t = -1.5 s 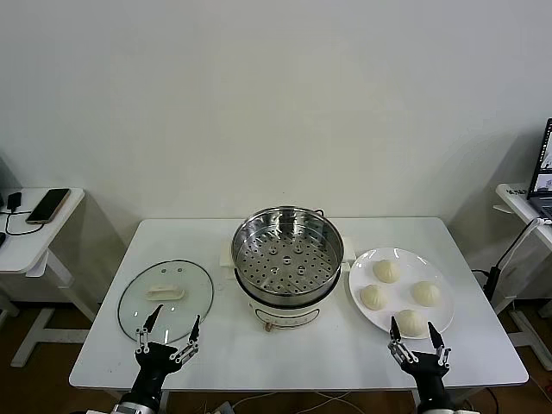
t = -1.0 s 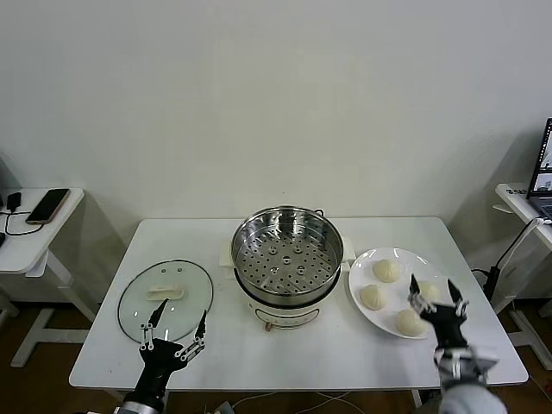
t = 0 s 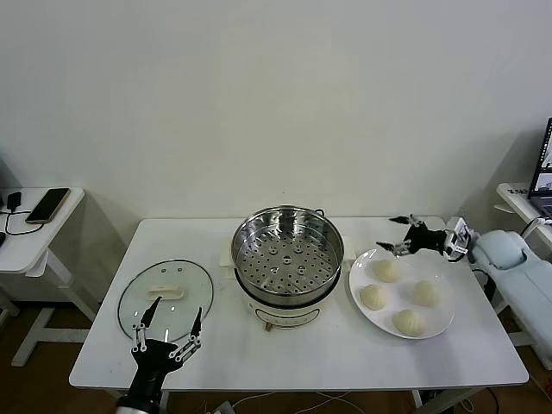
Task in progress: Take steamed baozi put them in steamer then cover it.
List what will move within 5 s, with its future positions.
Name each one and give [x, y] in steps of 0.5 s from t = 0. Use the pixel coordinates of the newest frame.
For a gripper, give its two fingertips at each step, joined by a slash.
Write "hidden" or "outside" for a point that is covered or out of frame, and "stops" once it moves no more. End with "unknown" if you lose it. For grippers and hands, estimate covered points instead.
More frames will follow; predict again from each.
white baozi: [386, 271] [386, 271] [386, 271] [386, 271] [385, 251] [363, 225] [327, 228] [292, 231] [283, 236] stops
robot's left gripper: [157, 299]/[200, 309] [155, 299]/[198, 309] [155, 299]/[198, 309] [154, 299]/[197, 308] [153, 296]/[196, 305] [152, 292]/[195, 301] [149, 289]/[193, 297] [144, 287]/[190, 295] [141, 286]/[186, 293] [143, 285]/[188, 292] [146, 284]/[191, 292]
robot's right gripper: [393, 230]/[384, 256] [398, 250]/[403, 277] [391, 257]/[399, 283] [389, 261]/[398, 283] [386, 245]/[397, 264] [341, 199]/[361, 217] [295, 214]/[318, 223] [279, 228]/[303, 234] [273, 230]/[302, 238] [309, 202]/[334, 223] [375, 231]/[390, 259]

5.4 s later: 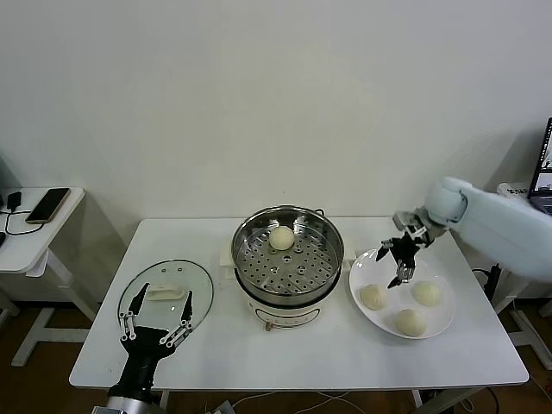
white baozi: [373, 297] [373, 297] [373, 297] [375, 293] [375, 246] [312, 235] [274, 250] [259, 261] stops
robot's left gripper: [144, 285]/[190, 293] [144, 288]/[189, 295] [143, 287]/[188, 294] [144, 284]/[188, 291] [150, 279]/[195, 287] [153, 276]/[199, 284] [150, 274]/[196, 282] [148, 274]/[193, 281] [148, 274]/[194, 281] [150, 273]/[196, 280] [144, 276]/[191, 282]
robot's right gripper: [382, 266]/[393, 293] [376, 281]/[385, 307] [375, 288]/[385, 312] [379, 280]/[389, 302] [368, 231]/[384, 253] [305, 228]/[319, 250] [271, 243]/[282, 263] [258, 249]/[270, 272] [271, 238]/[286, 264] [358, 232]/[377, 259] [406, 277]/[426, 305]

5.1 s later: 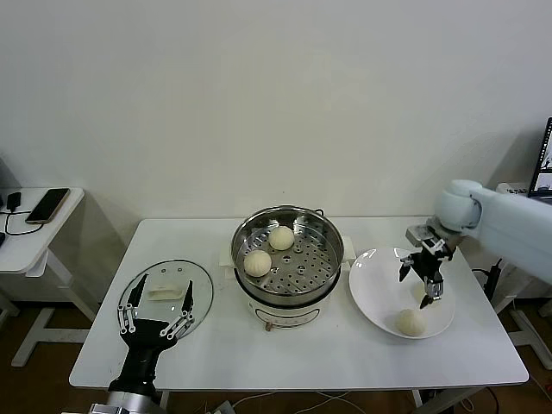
white baozi: [411, 323] [411, 323] [409, 316] [404, 299] [368, 239] [312, 235] [293, 260] [292, 278] stops
robot's right gripper: [407, 284]/[427, 312] [406, 303]/[425, 331] [406, 311]/[422, 335] [403, 294]/[418, 315] [362, 223]/[383, 242] [297, 229]/[324, 239] [279, 264]/[306, 264] [286, 283]/[311, 280] [283, 280]/[316, 277] [307, 235]/[340, 246] [392, 224]/[410, 251]

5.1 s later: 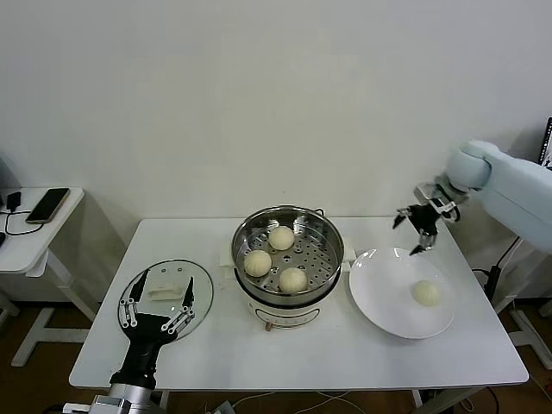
white baozi: [426, 293] [426, 293] [426, 293] [425, 287] [424, 277] [372, 237] [348, 237] [330, 246] [317, 254] stops
robot's left gripper: [145, 272]/[191, 279] [144, 273]/[190, 280] [144, 275]/[189, 282] [143, 275]/[188, 281] [141, 272]/[187, 279] [143, 270]/[189, 276] [143, 266]/[189, 271] [144, 265]/[190, 270] [141, 264]/[187, 269] [134, 261]/[181, 267] [125, 249]/[170, 260]
robot's right gripper: [402, 231]/[418, 258] [421, 264]/[432, 291] [429, 278]/[440, 305] [429, 282]/[437, 303] [425, 266]/[435, 286] [374, 221]/[385, 241] [324, 220]/[336, 240] [317, 236]/[327, 254] [317, 240]/[330, 262] [308, 224]/[324, 251] [286, 154]/[279, 188]

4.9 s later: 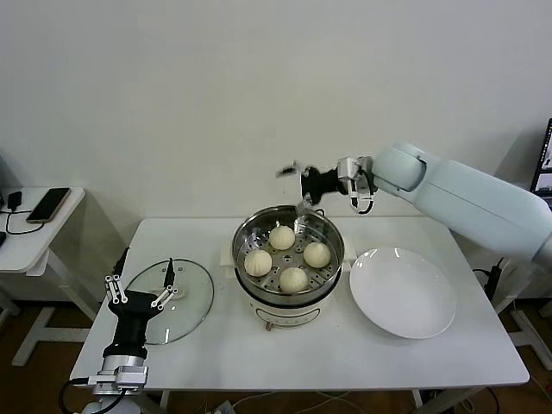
glass lid with white handle: [166, 301] [166, 301] [166, 301] [166, 301] [166, 301] [166, 301] [166, 301] [163, 284] [160, 257] [174, 235] [247, 238]
robot's left gripper: [126, 251]/[171, 261] [135, 254]/[168, 270] [153, 276]/[168, 296] [158, 281]/[168, 300] [158, 274]/[167, 292] [160, 267]/[168, 285] [163, 268]/[169, 282] [164, 274]/[166, 277] [141, 251]/[143, 253] [155, 199]/[158, 202] [240, 204]/[242, 207]
robot's right gripper: [282, 174]/[283, 209] [354, 129]/[324, 149] [422, 190]/[388, 195] [440, 229]/[405, 230] [446, 241]/[410, 242] [448, 247]/[412, 247] [450, 247]/[414, 248] [446, 248]/[411, 249] [444, 250]/[409, 251] [440, 256]/[406, 257] [437, 263]/[404, 263]

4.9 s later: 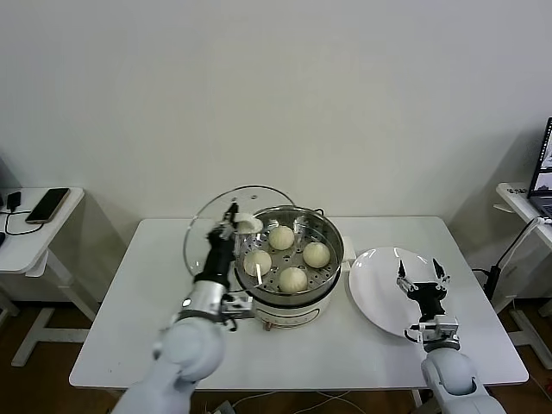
glass lid with white handle: [241, 237] [271, 240] [282, 244] [285, 247] stops
robot's left gripper: [227, 203]/[229, 206] [266, 205]/[267, 208] [280, 209]/[281, 213] [285, 213]/[285, 217] [290, 214]/[290, 217] [290, 217]/[290, 221] [289, 215]/[289, 224] [291, 217]/[292, 237] [265, 217]/[278, 244] [190, 222]/[225, 237] [156, 254]/[192, 260]
robot's right gripper: [438, 261]/[404, 262] [433, 265]/[400, 266] [436, 267]/[403, 268] [435, 267]/[402, 268] [435, 267]/[402, 268] [434, 267]/[401, 268] [434, 267]/[401, 268] [433, 265]/[400, 266] [427, 267]/[394, 269] [422, 268]/[390, 269] [423, 270]/[392, 270]

